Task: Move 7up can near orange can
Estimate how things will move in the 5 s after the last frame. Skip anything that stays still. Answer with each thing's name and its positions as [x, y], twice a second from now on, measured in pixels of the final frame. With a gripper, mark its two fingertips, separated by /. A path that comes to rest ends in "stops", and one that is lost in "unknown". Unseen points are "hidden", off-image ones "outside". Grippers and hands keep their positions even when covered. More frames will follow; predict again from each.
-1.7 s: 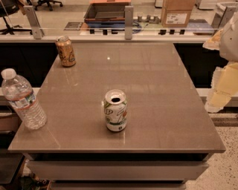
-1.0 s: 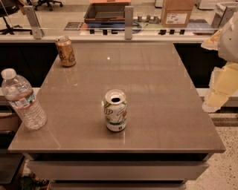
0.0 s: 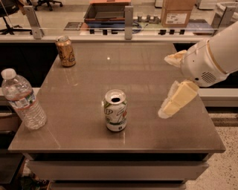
7up can: [116, 111] [116, 111] [116, 111] [116, 111] [116, 111] [116, 111] [116, 111] [115, 111] [115, 111] [115, 108] [118, 98]
robot gripper with yellow fingers: [161, 115]/[166, 59] [146, 122]/[154, 69] [137, 128]/[146, 75] [131, 131]/[139, 78] [125, 133]/[131, 79] [118, 134]/[125, 80] [110, 126]/[117, 86] [105, 117]/[110, 92] [104, 116]/[110, 92] [104, 112]/[110, 89] [106, 101]/[113, 79]

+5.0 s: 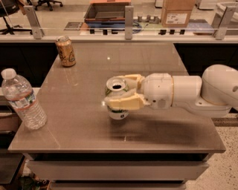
7up can: [118, 98] [116, 78] [114, 59] [109, 45] [96, 42] [88, 41] [82, 44] [79, 48] [81, 52] [84, 54] [85, 55]
robot gripper with yellow fingers: [106, 101]/[113, 79] [104, 79]/[112, 61] [103, 58]/[110, 42] [97, 42]/[105, 29] [84, 39]/[91, 27] [77, 40]/[83, 28] [71, 42]/[78, 30] [68, 46]/[75, 35] [70, 49]/[77, 39] [73, 51]/[80, 41] [74, 52]/[81, 42]

